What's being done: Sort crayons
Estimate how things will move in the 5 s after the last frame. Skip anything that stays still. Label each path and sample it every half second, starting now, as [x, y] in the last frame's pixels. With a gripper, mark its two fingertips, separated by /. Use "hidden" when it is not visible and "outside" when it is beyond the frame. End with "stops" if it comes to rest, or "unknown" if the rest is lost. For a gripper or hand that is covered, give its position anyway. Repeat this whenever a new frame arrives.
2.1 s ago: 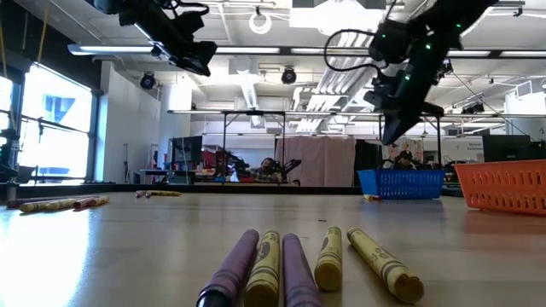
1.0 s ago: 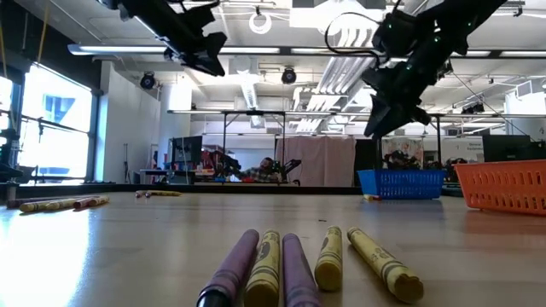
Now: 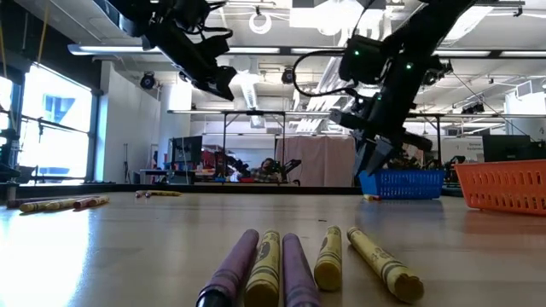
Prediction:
yellow crayon: [369, 197] [369, 197] [369, 197] [368, 197] [363, 193] [349, 173] [362, 135] [435, 128] [497, 140] hidden hidden
robot's left gripper: [228, 98]/[232, 99] [219, 101]/[224, 103] [216, 105]/[221, 107] [216, 105]/[221, 107] [216, 105]/[221, 107] [215, 108]/[219, 110] [211, 113]/[216, 115] [214, 112]/[218, 114] [216, 112]/[221, 113] [216, 112]/[221, 113] [222, 112]/[227, 113]
robot's right gripper: [357, 174]/[365, 176] [361, 185]/[368, 185] [366, 189]/[374, 188] [368, 205]/[376, 203] [367, 207]/[371, 207] [365, 199]/[366, 199] [367, 136]/[367, 136] [444, 130]/[445, 130] [513, 142]/[513, 143] [516, 140]/[519, 144] [417, 117]/[421, 121]

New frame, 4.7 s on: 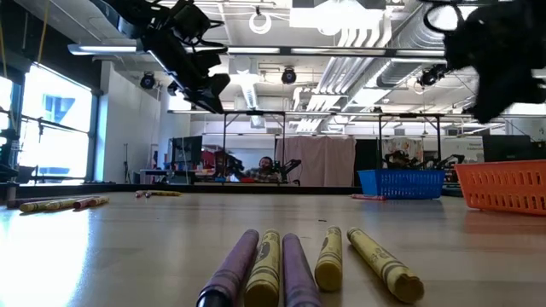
red crayon: [369, 197] [369, 197] [369, 197] [369, 197] [368, 197] [364, 197] [363, 197] [362, 161] [379, 143] [393, 157] hidden
robot's left gripper: [217, 112]/[222, 112] [222, 112]/[226, 113] [222, 112]/[226, 114] [221, 113]/[224, 114] [221, 113]/[224, 114] [221, 113]/[224, 114] [221, 113]/[224, 114] [221, 113]/[224, 114] [218, 117]/[222, 118] [218, 117]/[222, 118] [183, 141]/[185, 143]
robot's right gripper: [478, 120]/[481, 125] [399, 136]/[404, 139] [377, 179]/[380, 181] [381, 185]/[387, 186] [375, 200]/[381, 200] [369, 205]/[374, 206] [369, 208]/[370, 208] [353, 154]/[354, 154] [393, 148]/[393, 148] [395, 150]/[398, 149] [371, 146]/[376, 147]

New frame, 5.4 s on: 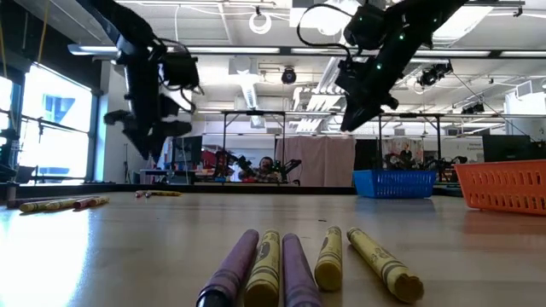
red crayon: [141, 194] [141, 194] [141, 194] [155, 182] [224, 122] [271, 80] [278, 75] [279, 74] [274, 81] [292, 101] [329, 121]
robot's left gripper: [150, 159]/[157, 161] [140, 189]/[149, 191] [137, 197]/[144, 199] [149, 190]/[150, 190] [240, 107]/[241, 107] [276, 77]/[276, 77] [282, 71]/[282, 70] [283, 68]/[283, 68] [282, 71]/[282, 71] [278, 75]/[279, 74] [269, 90]/[271, 89]
robot's right gripper: [343, 130]/[348, 131] [343, 128]/[347, 128] [342, 127]/[347, 127] [346, 130]/[350, 129] [321, 132]/[326, 136] [292, 79]/[293, 86] [280, 73]/[284, 83] [264, 81]/[269, 91] [257, 87]/[259, 91] [276, 90]/[276, 90] [369, 151]/[369, 151]

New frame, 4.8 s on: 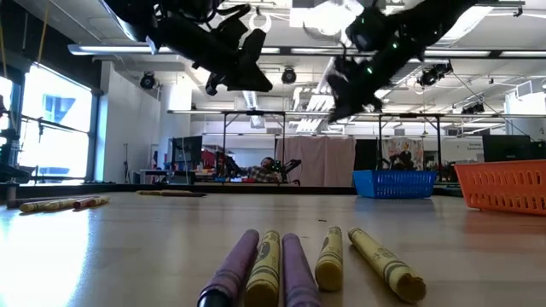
robot's left gripper: [270, 88]/[272, 87] [269, 90]/[271, 89] [253, 117]/[255, 117] [182, 162]/[184, 163] [184, 169]/[185, 169] [189, 185]/[189, 186] [182, 183]/[182, 184] [181, 192]/[180, 192] [180, 194]/[180, 194] [182, 186]/[182, 187] [180, 187]/[180, 188]
robot's right gripper: [327, 122]/[328, 122] [390, 171]/[391, 171] [377, 163]/[383, 163] [337, 133]/[341, 134] [327, 124]/[332, 126] stops

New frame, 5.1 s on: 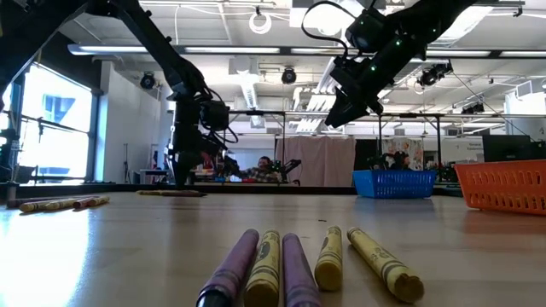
yellow crayon: [177, 194] [177, 194] [177, 194] [177, 194] [177, 194] [184, 189] [218, 168] [253, 148] [252, 132] [269, 92] [286, 65]
yellow crayon: [152, 193] [152, 193] [152, 193] [152, 193] [152, 193] [150, 193] [139, 194] [129, 194] stops
robot's left gripper: [179, 187]/[180, 188] [181, 189]/[181, 189] [176, 192]/[178, 192] [181, 184]/[182, 186] [180, 189]/[183, 190] [178, 194]/[180, 195] [191, 185]/[192, 185] [255, 147]/[255, 147] [256, 131]/[256, 131] [276, 84]/[276, 84] [288, 65]/[288, 65]
robot's right gripper: [327, 124]/[332, 126] [327, 124]/[332, 126] [327, 124]/[332, 127] [327, 124]/[332, 127] [327, 124]/[332, 127] [327, 124]/[332, 127] [328, 125]/[332, 127] [337, 132]/[341, 134] [332, 133]/[335, 135] [319, 91]/[320, 96] [303, 61]/[304, 71]

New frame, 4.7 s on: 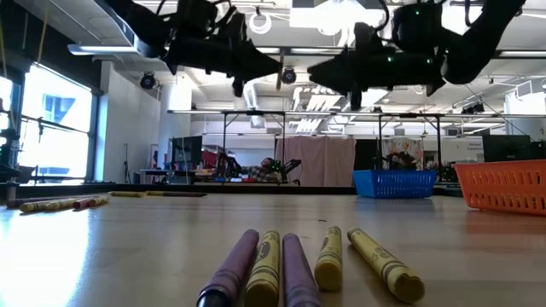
yellow crayon: [280, 70] [290, 63] [295, 57] [296, 55] [301, 57] [359, 80] [451, 117] [525, 147] hidden hidden hidden
robot's left gripper: [282, 69]/[282, 69] [293, 58]/[293, 58] [297, 51]/[297, 51] [298, 51]/[298, 51] [297, 54]/[298, 54] [293, 74]/[295, 69] [286, 88]/[289, 84] [284, 92]/[287, 88] [275, 108]/[278, 105] [185, 169]/[188, 169] [149, 167]/[148, 170]
robot's right gripper: [309, 72]/[309, 78] [303, 61]/[305, 74] [301, 61]/[305, 75] [287, 59]/[292, 71] [287, 68]/[288, 69] [344, 98]/[344, 99] [492, 118]/[493, 119] [537, 129]/[542, 134] [446, 113]/[451, 118] [386, 104]/[391, 108] [375, 157]/[379, 158]

